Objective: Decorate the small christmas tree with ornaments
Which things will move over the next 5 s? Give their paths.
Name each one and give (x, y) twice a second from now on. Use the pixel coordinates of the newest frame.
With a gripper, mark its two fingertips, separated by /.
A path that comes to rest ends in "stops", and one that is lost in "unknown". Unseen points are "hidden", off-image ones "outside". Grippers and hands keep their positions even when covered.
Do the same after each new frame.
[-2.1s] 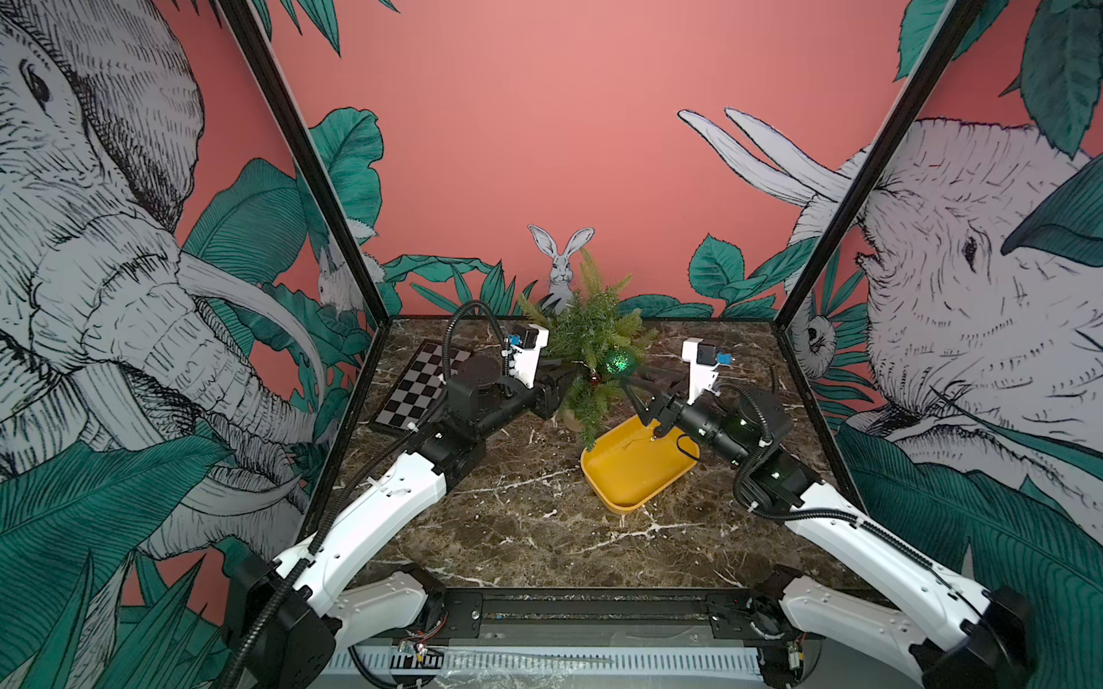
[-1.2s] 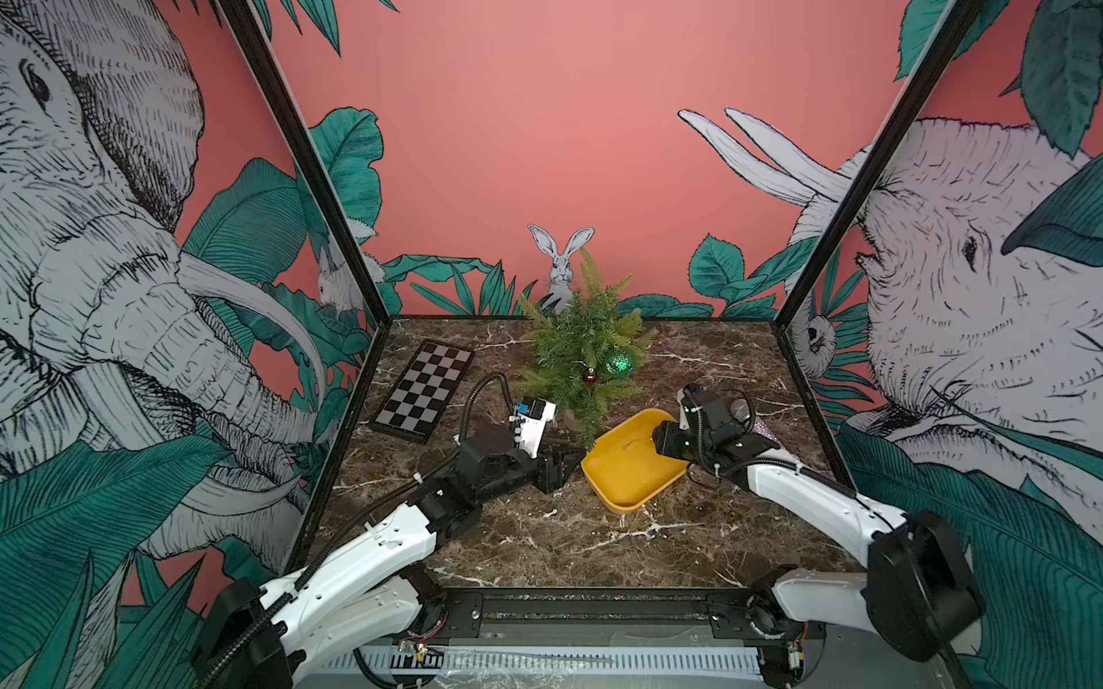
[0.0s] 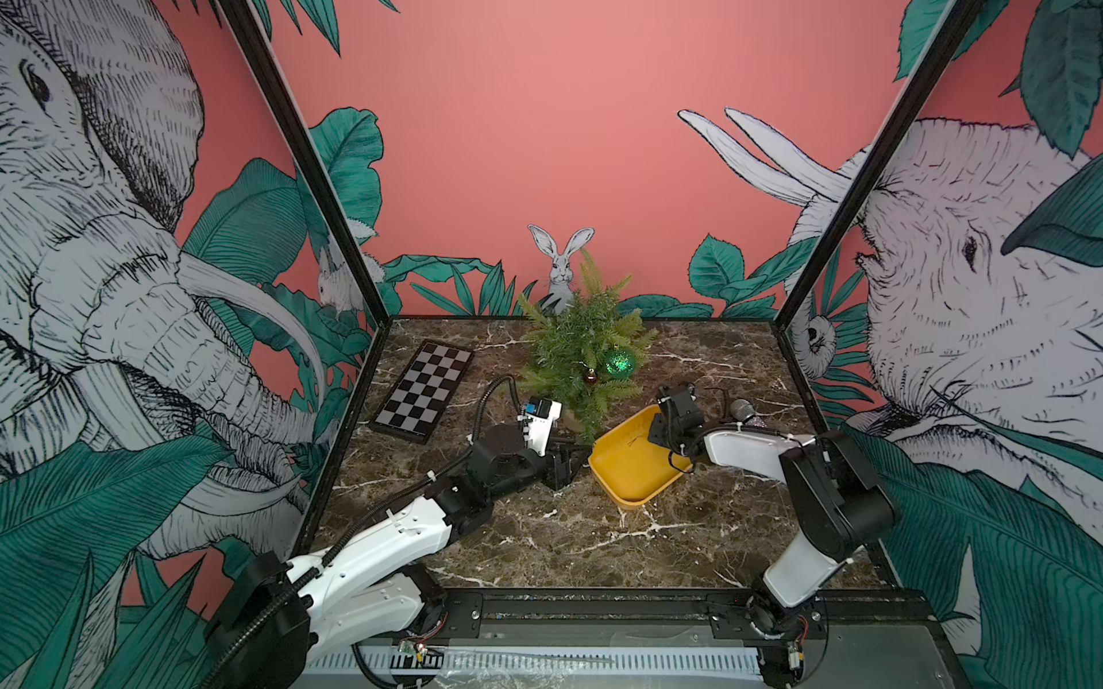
dark brown ornament: hidden hidden hidden hidden (667, 401) (666, 383) (667, 375) (673, 375) (679, 374) (678, 369) (673, 363)
robot's left gripper: (575, 443)/(591, 449) (577, 443)/(593, 450) (577, 443)/(593, 450) (575, 442)/(591, 448) (580, 428)/(595, 436) (609, 387)/(625, 399) (648, 388)/(662, 402) (664, 391)/(676, 403) (668, 390)/(668, 390) (667, 388)/(667, 388) (659, 388)/(659, 388)
robot's right gripper: (655, 426)/(670, 432) (659, 419)/(671, 425) (660, 422)/(669, 426) (664, 414)/(672, 418) (663, 410)/(672, 411) (657, 381)/(664, 381) (657, 376)/(664, 376) (660, 376)/(667, 377) (666, 372)/(673, 373) (666, 367)/(673, 368) (663, 359)/(670, 360)

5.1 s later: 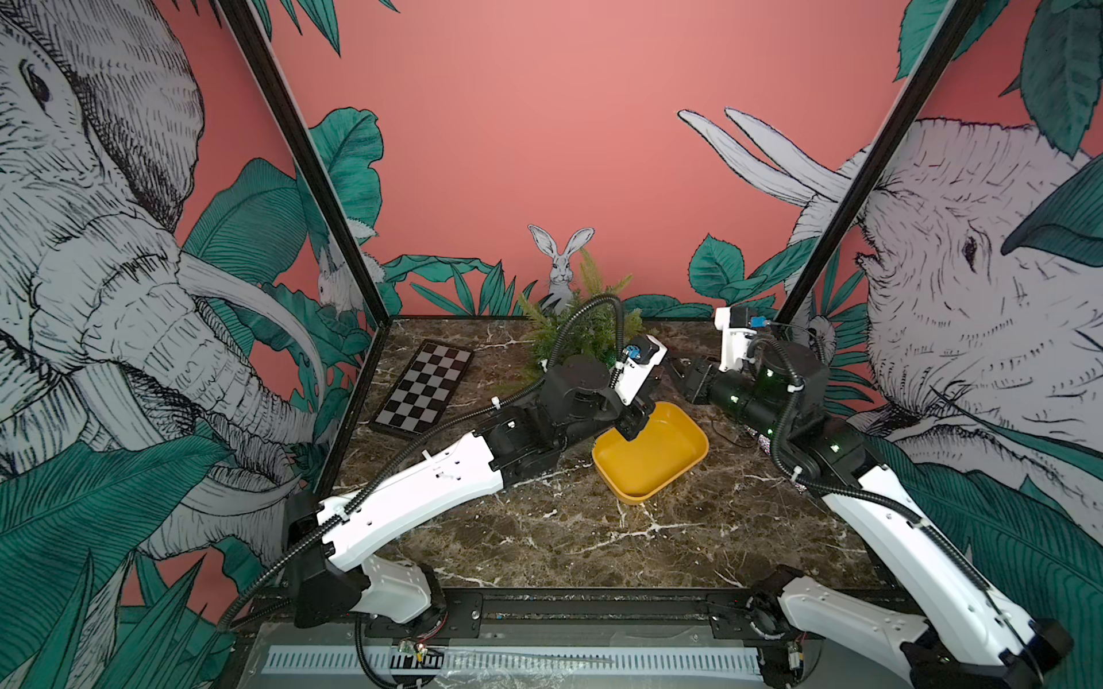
dark brown ornament: (672, 362) (657, 329) (651, 310) (651, 307) (651, 305) (655, 305) (657, 308) (654, 305) (655, 301) (654, 300) (652, 309)
robot's left gripper: (658, 380)/(658, 380) (641, 340)/(641, 340) (639, 327)/(639, 327) (635, 318)/(635, 318) (633, 321)/(633, 321) (638, 323)/(638, 323) (639, 324)/(639, 324) (635, 321)/(635, 321) stops
robot's right gripper: (660, 354)/(668, 355) (648, 324)/(655, 325) (646, 306)/(655, 308) (647, 300)/(655, 302) (644, 301)/(652, 303) (653, 303)/(660, 305) (649, 306)/(656, 309) (646, 304)/(654, 307) (647, 298)/(654, 301) (647, 296)/(654, 298) (646, 306)/(653, 309)

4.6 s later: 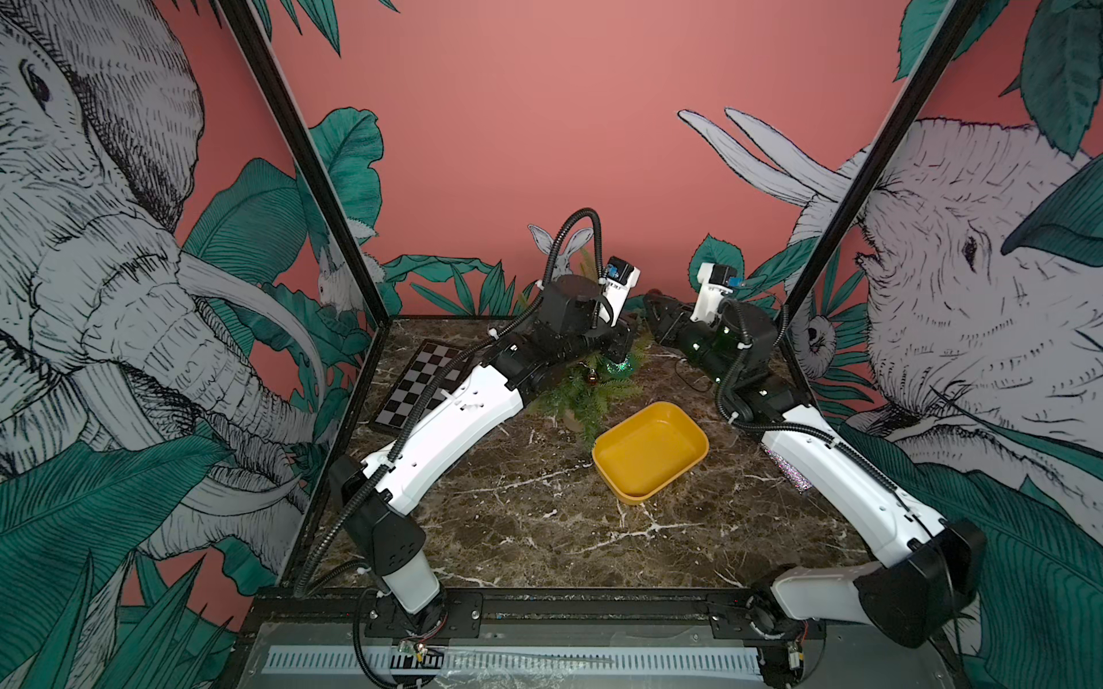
dark brown ornament: (653, 300) (651, 312) (657, 313) (665, 322) (667, 313) (661, 307) (656, 301) (650, 295) (645, 295) (641, 296) (636, 296)
robot's right gripper: (646, 297)/(654, 299) (646, 310)/(653, 312) (651, 310)/(659, 313) (657, 321)/(664, 324) (658, 312)/(664, 314) (658, 301)/(664, 304) (648, 300)/(654, 303) (643, 295)/(649, 297) (634, 294)/(640, 296) stops

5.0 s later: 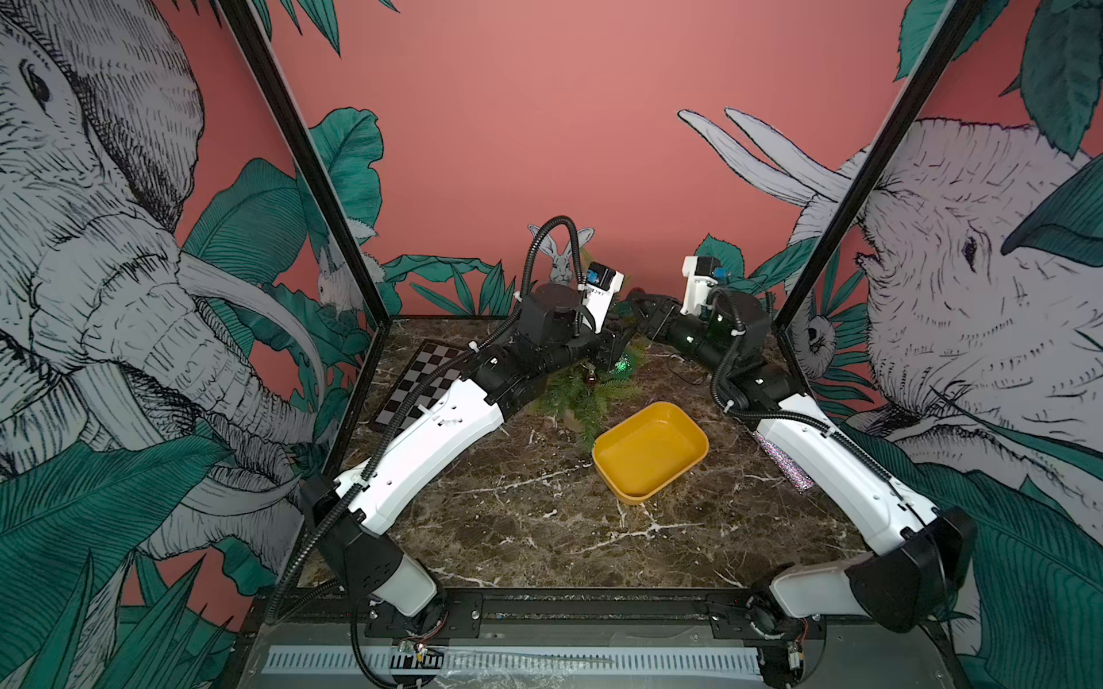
robot's right gripper: (628, 297)/(634, 299) (629, 295)/(635, 297) (633, 292)/(639, 294) (633, 295)/(639, 297) (633, 295)/(639, 297) (636, 295)/(642, 298) (642, 292)/(649, 295) (640, 308)/(647, 310) (644, 316)/(651, 320) (645, 321)/(657, 328) (657, 331)/(673, 340)

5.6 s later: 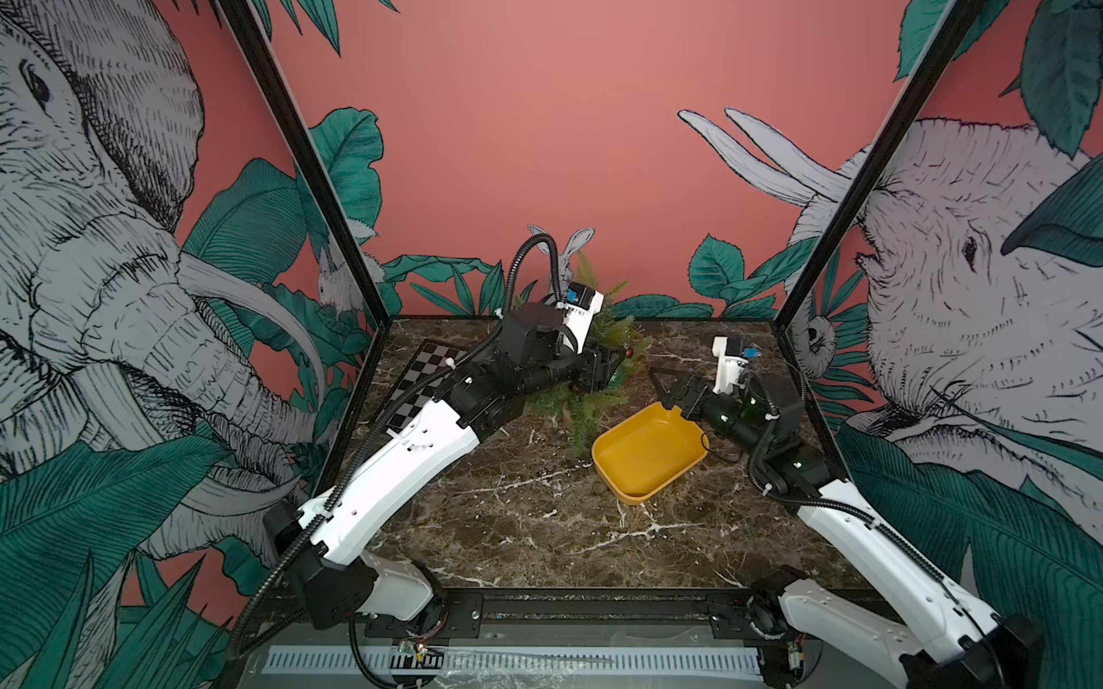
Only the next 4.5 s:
green glitter ball ornament: (612, 369) hidden hidden hidden (557, 370) stops
robot's left gripper: (597, 342)/(623, 351) (584, 350)/(613, 362) (586, 346)/(615, 358) (556, 350)/(594, 367) (513, 408)/(551, 423) (492, 450)/(537, 457) (429, 417)/(475, 413) (418, 415)/(458, 414) stops
robot's right gripper: (651, 370)/(675, 378) (646, 383)/(671, 390) (645, 387)/(669, 393) (647, 395)/(673, 396) (629, 441)/(653, 427) (664, 446)/(703, 438) (713, 412)/(760, 418) (723, 400)/(768, 405) (716, 424)/(758, 426) (718, 410)/(759, 415)

